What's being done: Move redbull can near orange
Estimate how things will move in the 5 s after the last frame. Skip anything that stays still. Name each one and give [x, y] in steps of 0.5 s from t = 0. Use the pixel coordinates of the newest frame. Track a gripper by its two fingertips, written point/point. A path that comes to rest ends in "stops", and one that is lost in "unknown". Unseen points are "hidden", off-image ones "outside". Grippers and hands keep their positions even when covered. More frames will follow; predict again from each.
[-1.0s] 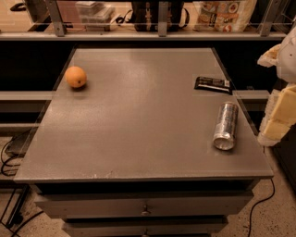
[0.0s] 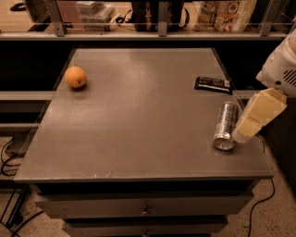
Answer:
silver Red Bull can: [226, 126] [226, 126] [226, 126] [225, 126] [224, 127] [222, 127] [217, 126] [209, 116] [194, 87] [172, 66] [161, 63]
robot gripper with yellow fingers: [239, 138]/[261, 86] [229, 138]/[255, 91] [220, 137]/[248, 96] [212, 138]/[242, 102] [206, 142]/[237, 110] [203, 144]/[232, 117] [209, 142]/[228, 123] [208, 132]/[220, 116] [194, 103]/[206, 87] [174, 85]/[185, 69] [164, 82]/[174, 66]

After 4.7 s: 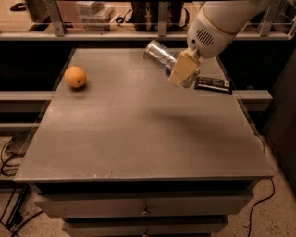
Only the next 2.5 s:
silver Red Bull can: [172, 64] [155, 63] [138, 65] [122, 71] [117, 78] [114, 80]
robot gripper with yellow fingers: [173, 83]/[184, 67] [159, 82]/[169, 65] [142, 82]/[151, 66] [128, 86]/[135, 70] [122, 92]/[128, 76] [118, 93]/[124, 78]

